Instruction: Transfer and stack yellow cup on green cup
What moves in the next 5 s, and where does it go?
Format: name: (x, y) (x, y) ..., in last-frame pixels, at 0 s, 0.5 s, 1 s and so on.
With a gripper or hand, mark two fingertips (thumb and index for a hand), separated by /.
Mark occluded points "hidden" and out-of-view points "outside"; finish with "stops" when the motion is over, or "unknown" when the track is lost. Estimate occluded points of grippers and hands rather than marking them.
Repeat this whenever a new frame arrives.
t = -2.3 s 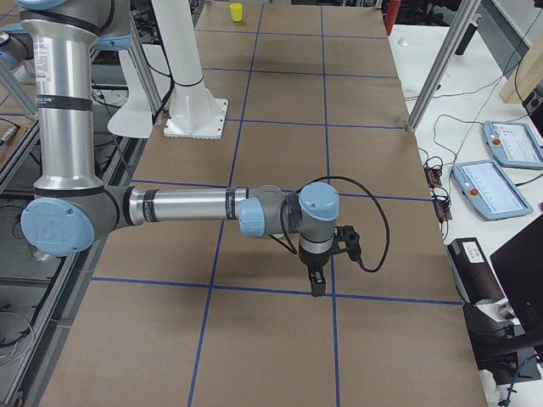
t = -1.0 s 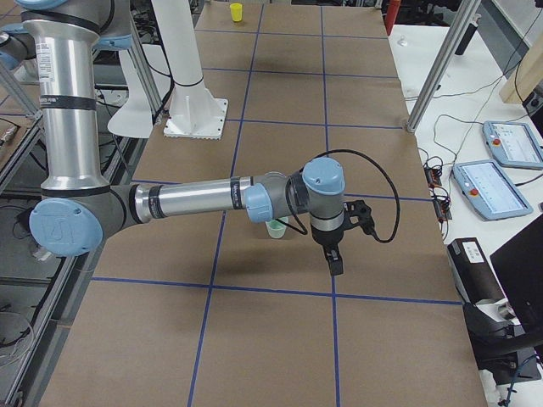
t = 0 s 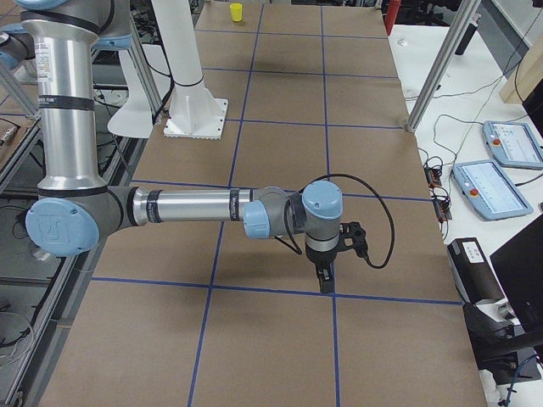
second person's hand: outside outside outside outside outside (518, 15)/(521, 21) (515, 16)/(518, 23) (512, 17)/(514, 24) (510, 18)/(512, 25) stops
robot's left gripper: outside outside outside outside outside outside outside (238, 4)/(248, 0) (236, 7)/(245, 4) (233, 10)/(241, 7) (230, 12)/(239, 8)
robot's right gripper: (317, 262)/(324, 290) (302, 280)/(306, 309) (301, 274)/(305, 304) (302, 268)/(305, 298) (302, 268)/(305, 297) (301, 269)/(305, 298) (300, 270)/(304, 300) (300, 269)/(304, 299) (301, 268)/(305, 298) stops

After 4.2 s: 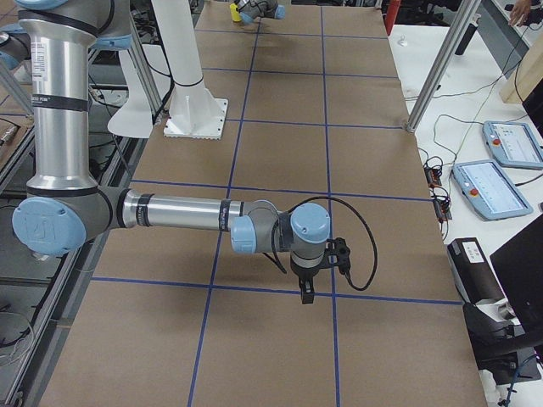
second person's hand: (510, 18)/(511, 25) (509, 18)/(510, 26) (507, 18)/(509, 26) (507, 18)/(509, 26) (507, 17)/(509, 24) (508, 16)/(510, 23) (510, 13)/(512, 19) (512, 10)/(514, 15) outside outside outside
robot's left gripper: (234, 9)/(243, 6) (232, 11)/(240, 7) (230, 12)/(238, 8) (229, 12)/(236, 8) (228, 12)/(235, 8) (228, 12)/(234, 9) (226, 7)/(232, 4) outside outside outside outside

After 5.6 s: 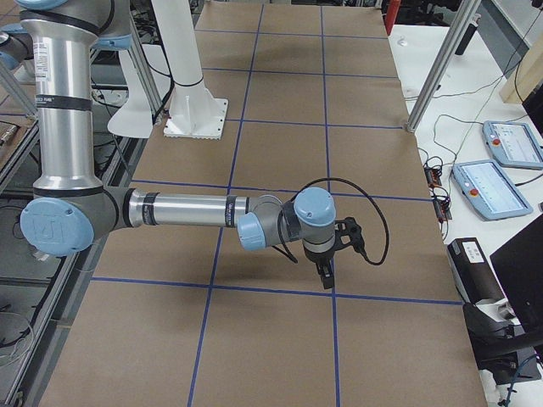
yellow cup: hidden hidden (365, 3) (352, 13) (328, 31) (304, 49) (304, 54) (306, 57) (303, 58) (300, 59) (298, 60)
robot's left gripper: outside outside outside (358, 27)/(351, 33) (326, 56)/(312, 58) (308, 59)/(293, 59) (311, 59)/(296, 59) (313, 62)/(298, 64) (311, 61)/(296, 63) (308, 63)/(294, 65) (304, 66)/(289, 67)
robot's right gripper: (317, 255)/(327, 283) (319, 246)/(330, 274) (330, 229)/(343, 256) (339, 204)/(354, 229) (349, 141)/(362, 167) (334, 77)/(340, 101) (309, 50)/(310, 73) (298, 45)/(298, 66) (299, 50)/(299, 69) (300, 52)/(300, 71) (299, 55)/(299, 73)

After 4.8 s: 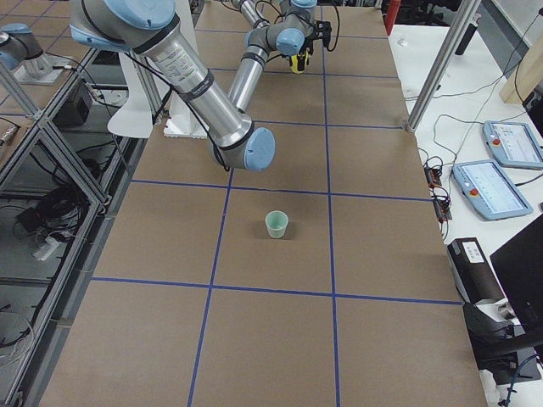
yellow cup: (299, 60) (297, 61) (296, 61) (295, 61) (296, 62) (297, 63) (304, 70) (316, 81) (330, 96) (342, 114) (341, 124)
hand on the left: outside outside outside outside outside (81, 197)/(75, 206) (86, 182)/(81, 190) (96, 155)/(92, 162) (87, 138)/(81, 144) (62, 129)/(53, 138) (72, 106)/(65, 113)
robot's left gripper: (306, 65)/(291, 66) (304, 66)/(289, 67) (303, 65)/(287, 66) (302, 65)/(287, 66) (301, 66)/(286, 67) (301, 66)/(285, 67) (303, 66)/(283, 67) (306, 68)/(287, 70) (315, 70)/(297, 74) (333, 68)/(319, 77) (343, 53)/(333, 64)
robot's right gripper: (300, 53)/(300, 71) (298, 57)/(298, 74) (295, 60)/(295, 77) (293, 62)/(294, 76) (293, 68)/(294, 71) (296, 70)/(296, 71) (298, 71)/(298, 72) (306, 78)/(306, 79) (333, 106)/(333, 107) (344, 121)/(344, 122) (345, 130)/(345, 131)

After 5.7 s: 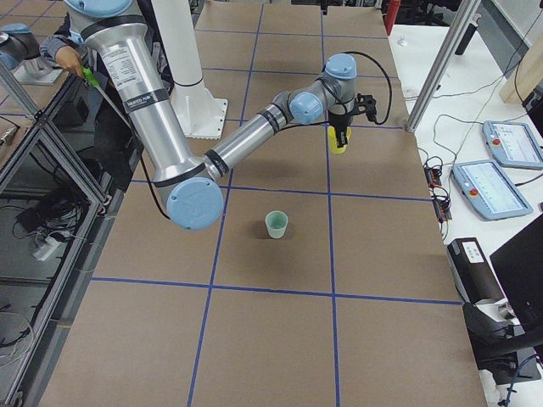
yellow cup: (339, 139) (316, 168) (293, 197) (281, 211) (279, 213) (277, 214) (276, 216) (276, 218) stops
robot's left gripper: (329, 4)/(323, 15) outside/(314, 1) outside outside/(306, 2) stops
robot's right gripper: (340, 147)/(340, 147) (323, 173)/(324, 174) (295, 207)/(295, 208) (284, 219)/(284, 220) (281, 218)/(281, 219) (279, 219)/(279, 220) (279, 222)/(279, 223) (279, 222)/(279, 223) (278, 217)/(280, 225) (282, 206)/(287, 227) (303, 215)/(306, 240)

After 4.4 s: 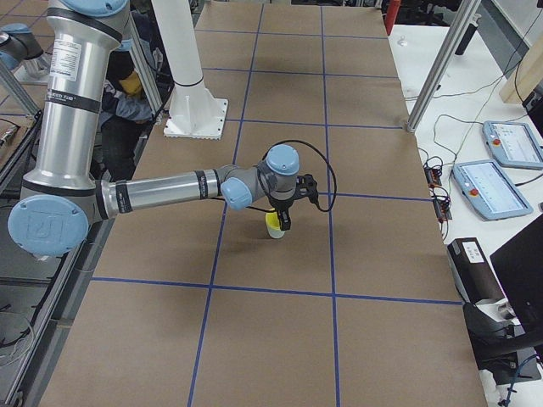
robot's left gripper: outside/(304, 3) outside/(302, 3) outside outside outside stops
robot's right gripper: (279, 209)/(283, 227) (298, 211)/(301, 236) (309, 229)/(313, 257) (292, 256)/(296, 285) (290, 262)/(292, 291) (289, 263)/(292, 293) (289, 263)/(291, 294) (288, 265)/(290, 295) (288, 265)/(290, 295) stops

